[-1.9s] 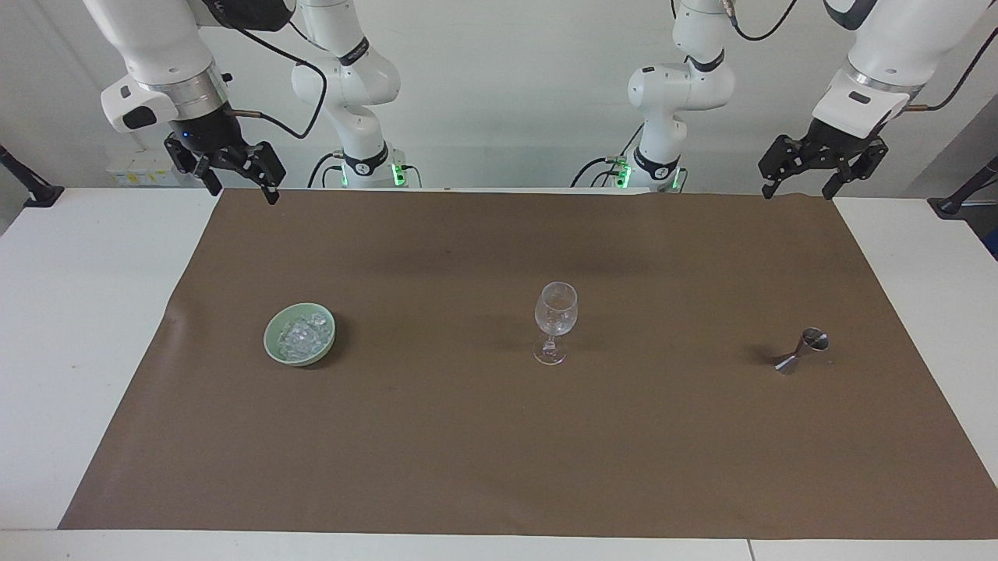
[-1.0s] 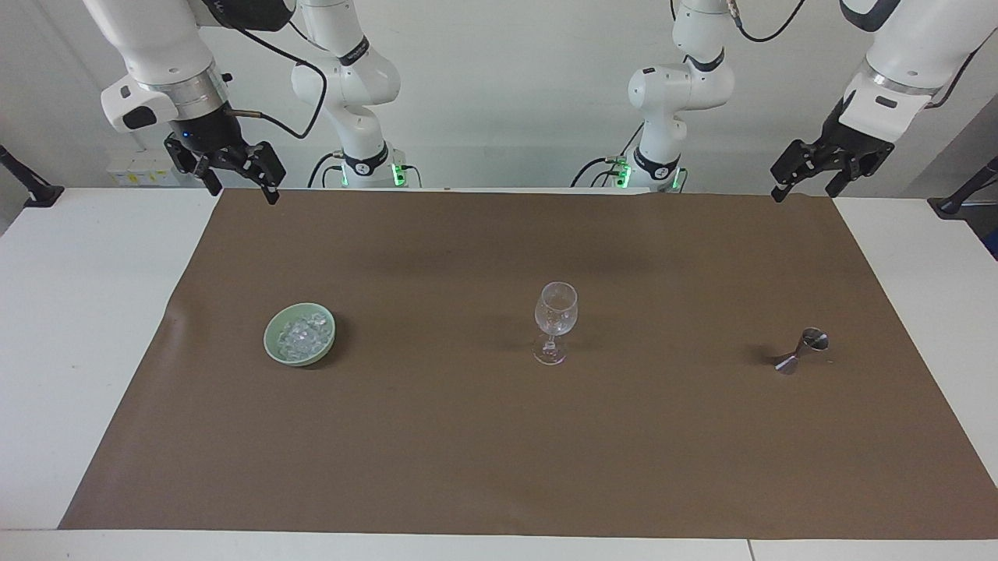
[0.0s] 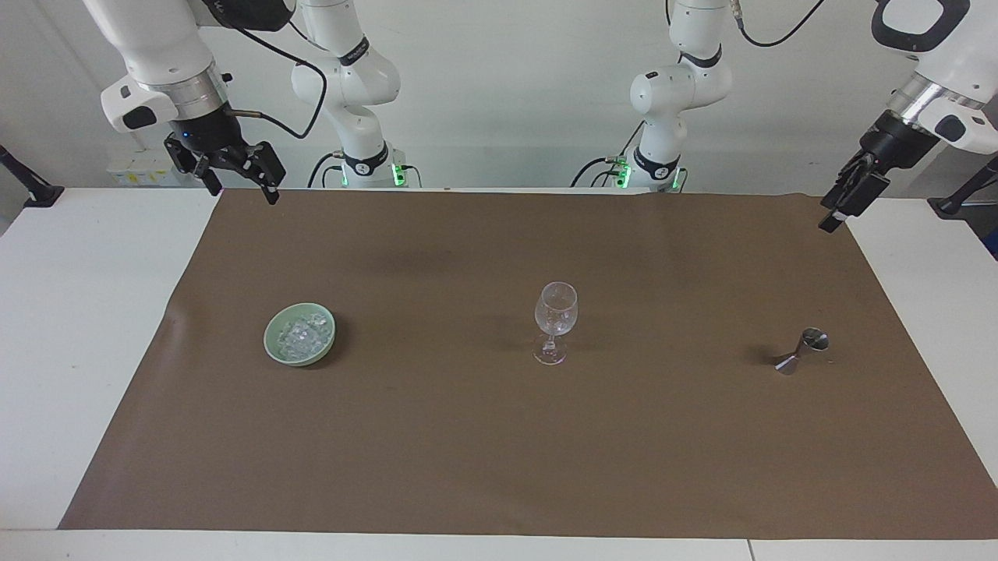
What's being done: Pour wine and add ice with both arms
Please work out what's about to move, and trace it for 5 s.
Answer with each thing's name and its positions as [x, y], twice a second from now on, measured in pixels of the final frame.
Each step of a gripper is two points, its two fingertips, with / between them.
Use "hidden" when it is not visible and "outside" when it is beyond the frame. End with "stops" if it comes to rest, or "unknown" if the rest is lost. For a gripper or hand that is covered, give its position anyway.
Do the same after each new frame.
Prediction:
robot's left gripper: [827, 228]/[827, 206] [860, 249]/[823, 222] [882, 267]/[832, 239] [882, 282]/[832, 254] [877, 295]/[828, 268] [859, 317]/[815, 292] [848, 335]/[804, 311] [842, 341]/[798, 316] [837, 347]/[794, 324] [839, 352]/[795, 331] [835, 355]/[790, 334]

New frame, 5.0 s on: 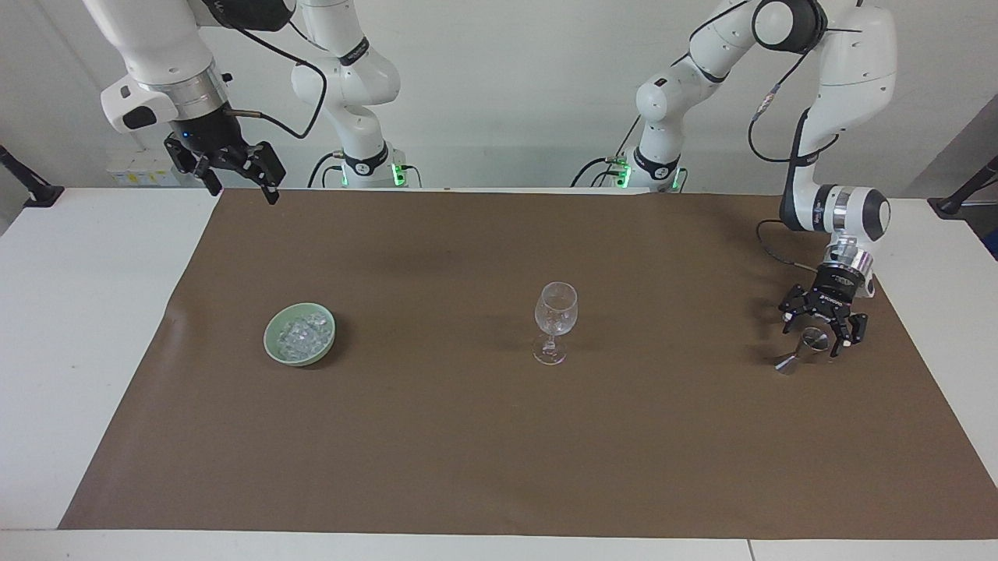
robot's left gripper: [834, 355]/[790, 334] [832, 359]/[787, 338] [824, 360]/[780, 339] [819, 360]/[781, 343] [818, 362]/[782, 345] [815, 362]/[785, 348] [812, 363]/[784, 351] [810, 363]/[786, 352] stops

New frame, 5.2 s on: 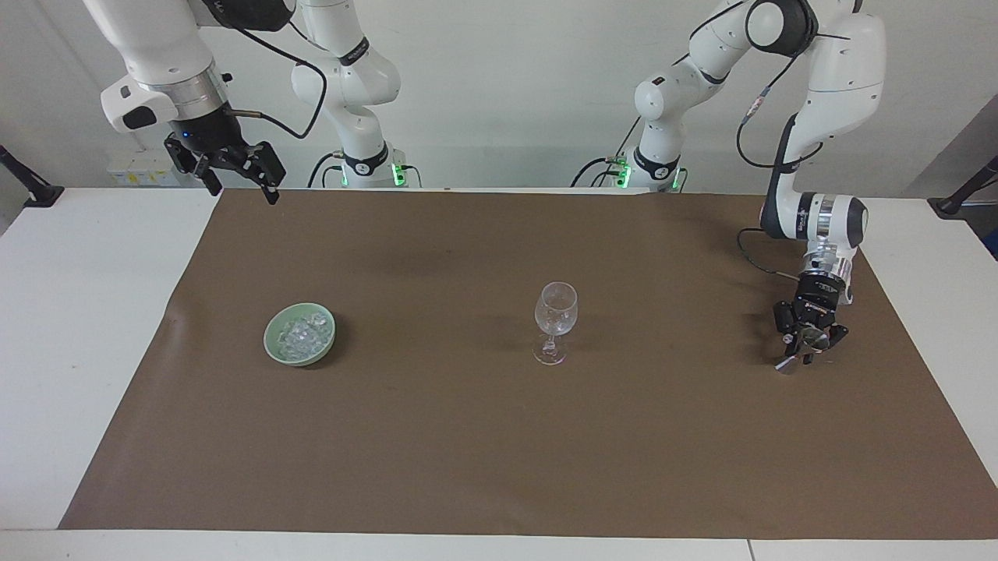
steel double-cone jigger: [801, 351] [801, 351] [801, 351] [801, 351] [801, 351] [801, 351] [801, 351] [801, 351] [799, 350] [790, 349] [754, 347]
robot's left gripper: [809, 363]/[792, 355] [808, 363]/[792, 357] [807, 363]/[793, 357] [807, 363]/[793, 357] [807, 363]/[793, 357] [805, 362]/[795, 358] [805, 362]/[795, 358] [805, 362]/[795, 358] [803, 362]/[792, 358] [794, 362]/[783, 357] [758, 363]/[747, 358]

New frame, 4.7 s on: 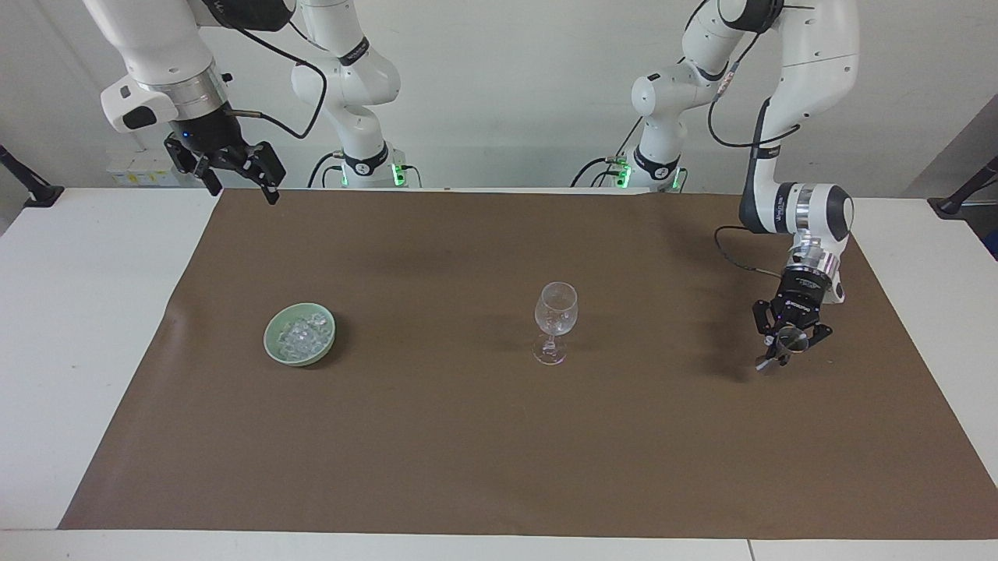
steel double-cone jigger: [778, 349] [733, 346] [713, 335] [682, 324] [655, 316] [632, 310] [618, 306] [609, 302] [601, 299] stops
robot's left gripper: [784, 364]/[773, 359] [737, 360]/[725, 355] [719, 350]/[707, 345] [685, 338]/[674, 333] [658, 330]/[648, 325] [635, 324]/[625, 319] [625, 321]/[615, 316] [610, 316]/[601, 311] [606, 313]/[597, 308] [600, 310]/[592, 306] [597, 311]/[589, 307]

